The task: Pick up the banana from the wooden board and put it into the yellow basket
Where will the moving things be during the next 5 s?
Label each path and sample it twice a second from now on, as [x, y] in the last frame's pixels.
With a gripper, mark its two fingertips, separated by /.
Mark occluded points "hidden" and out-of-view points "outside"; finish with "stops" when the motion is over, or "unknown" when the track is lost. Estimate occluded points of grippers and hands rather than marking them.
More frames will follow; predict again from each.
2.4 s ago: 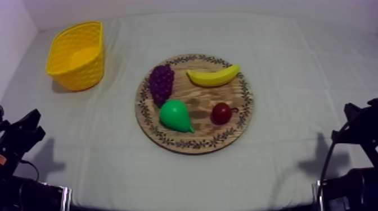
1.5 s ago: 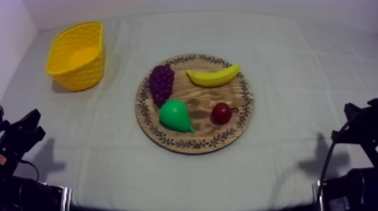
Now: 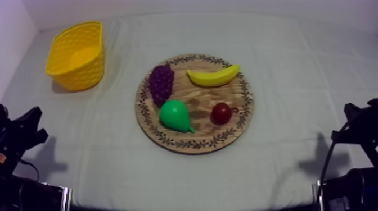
robot's left gripper: [39, 111]/[40, 111] [35, 62]/[36, 63] outside [156, 7]/[158, 8] [181, 49]/[182, 51] [181, 66]/[182, 69] [180, 68]/[182, 74] [173, 59]/[190, 92] [176, 60]/[195, 94] [188, 60]/[204, 90] [199, 62]/[211, 89]

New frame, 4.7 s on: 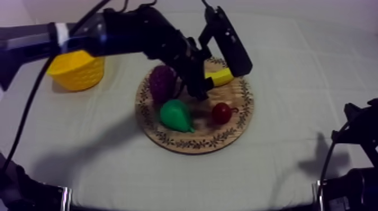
yellow banana: [213, 77] [213, 77] [213, 77] [204, 65] [190, 44] [131, 16] [77, 25] [68, 39] hidden hidden hidden
robot's left gripper: [194, 61]/[208, 90] [200, 62]/[212, 88] [207, 70]/[216, 91] [210, 74]/[216, 86] [196, 50]/[204, 62] [126, 4]/[138, 12] [74, 29]/[86, 33] [73, 46]/[85, 49] [77, 50]/[89, 52] [75, 51]/[90, 54] [81, 49]/[82, 49]

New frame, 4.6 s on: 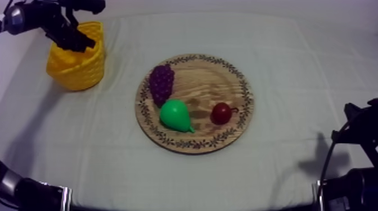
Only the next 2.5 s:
robot's left gripper: [77, 49]/[89, 52] [80, 50]/[80, 50] [53, 73]/[53, 73] [39, 110]/[40, 110] [41, 116]/[41, 116] [41, 112]/[41, 112]

